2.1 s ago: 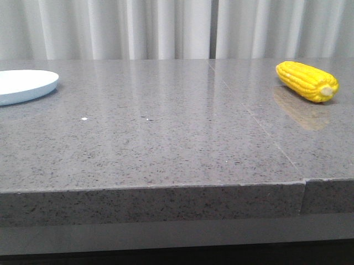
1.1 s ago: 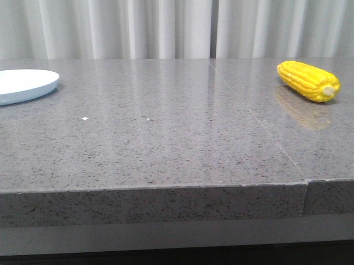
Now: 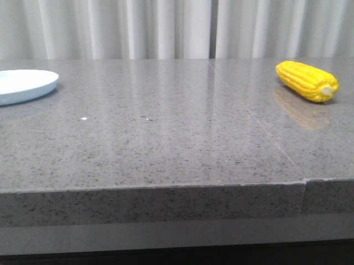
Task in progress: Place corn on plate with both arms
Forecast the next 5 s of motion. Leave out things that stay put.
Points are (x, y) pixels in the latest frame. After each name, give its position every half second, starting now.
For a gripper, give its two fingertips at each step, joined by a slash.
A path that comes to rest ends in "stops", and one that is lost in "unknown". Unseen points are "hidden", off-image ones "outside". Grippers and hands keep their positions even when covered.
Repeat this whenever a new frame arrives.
light blue plate: (1, 88) (1, 88) (1, 88) (1, 88) (1, 88) (1, 88) (17, 81) (98, 70) (144, 89) (148, 98) (148, 98)
robot's left gripper: outside outside outside outside outside outside outside (58, 44)/(59, 44) (102, 74)/(102, 74) (84, 60)/(105, 57) outside

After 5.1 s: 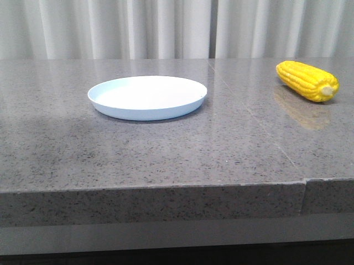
yellow corn cob: (308, 82) (308, 82) (308, 82) (308, 82) (308, 82) (308, 81) (292, 68) (227, 39) (186, 65) (156, 84) (156, 84)
robot's right gripper: outside outside outside outside (312, 36)/(350, 34) (285, 74)/(317, 71) (290, 69)/(313, 68) (192, 37)/(216, 42) (143, 80)/(167, 86) (145, 46)/(177, 54) outside

